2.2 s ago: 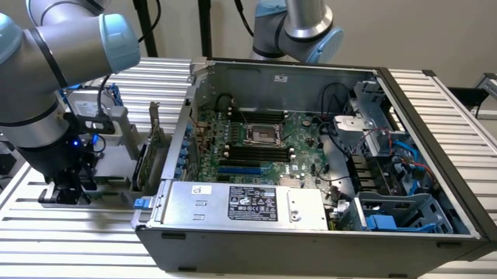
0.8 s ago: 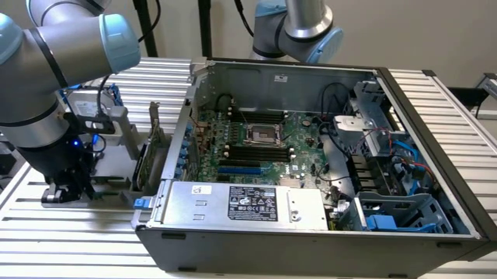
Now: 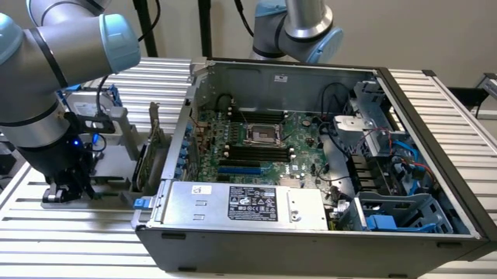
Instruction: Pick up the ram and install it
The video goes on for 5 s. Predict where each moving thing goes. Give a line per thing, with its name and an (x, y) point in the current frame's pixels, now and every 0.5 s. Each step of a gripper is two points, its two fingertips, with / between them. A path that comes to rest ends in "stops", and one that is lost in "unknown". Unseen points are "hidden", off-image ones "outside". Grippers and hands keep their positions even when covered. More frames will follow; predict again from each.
green RAM stick: (83, 197) (83, 197) (83, 197) (82, 195) (80, 193) (75, 188) (70, 181) (67, 174) (69, 167) (74, 159) (78, 150)
gripper: (88, 196)/(87, 197) (88, 196)/(87, 197) (88, 196)/(87, 197) (87, 195)/(87, 197) (86, 193)/(85, 194) (82, 188)/(81, 189) (76, 181)/(76, 182) (72, 174)/(71, 175) (73, 166)/(72, 168) (77, 158)/(76, 160) (81, 150)/(80, 151)

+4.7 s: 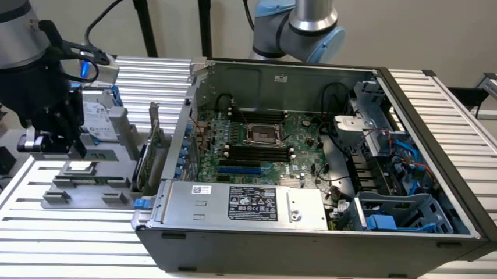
green RAM stick: (75, 156) (80, 146) (86, 137) (94, 129) (108, 124) (123, 122) (139, 122) (155, 122) (172, 122) (187, 122) (203, 122)
gripper: (78, 155)/(78, 157) (83, 146)/(82, 148) (90, 137)/(89, 139) (101, 129)/(100, 130) (114, 123)/(113, 124) (129, 121)/(128, 123) (144, 120)/(144, 122) (160, 120)/(160, 122) (176, 120)/(176, 122) (192, 121)/(192, 122) (207, 121)/(207, 122)

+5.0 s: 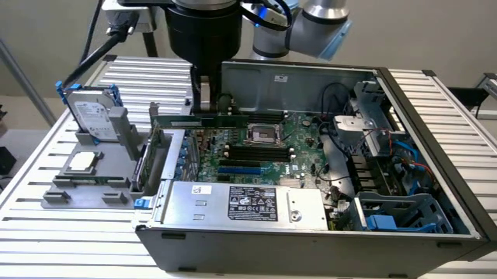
green RAM stick: (203, 122) (218, 122) (234, 122) (248, 123) (259, 122) (261, 117) (262, 114) (261, 112) stops
gripper: (207, 121)/(207, 122) (223, 121)/(223, 123) (239, 122)/(239, 124) (254, 123)/(254, 125) (264, 120)/(264, 122) (266, 115)/(267, 117) (266, 113)/(266, 114) stops

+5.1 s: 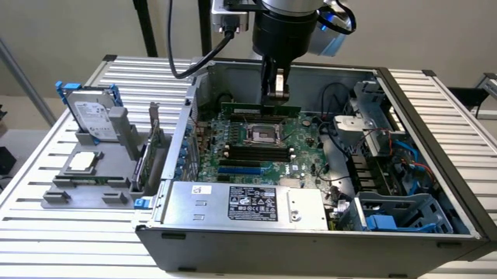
green RAM stick: (261, 110) (261, 110) (261, 110) (260, 109) (261, 108) (261, 110) (262, 113) (261, 117) (261, 121) (261, 125) (261, 128)
gripper: (266, 109)/(266, 111) (266, 109)/(266, 111) (266, 109)/(266, 111) (265, 109)/(265, 110) (264, 106)/(264, 108) (267, 109)/(267, 110) (266, 113)/(266, 114) (265, 117)/(265, 118) (265, 121)/(265, 122) (264, 124)/(265, 126) (264, 128)/(264, 129)

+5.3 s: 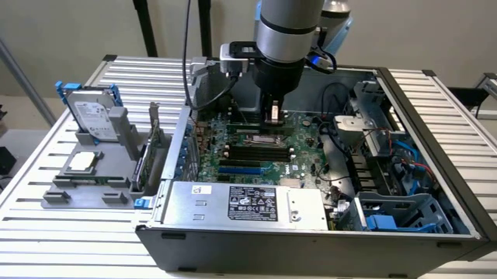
green RAM stick: (261, 130) (260, 134) (260, 137) (260, 140) (260, 143) (259, 146) stops
gripper: (264, 130)/(264, 131) (263, 133)/(263, 135) (264, 137)/(264, 138) (264, 140)/(264, 141) (263, 143)/(263, 145) (264, 146)/(264, 148) stops

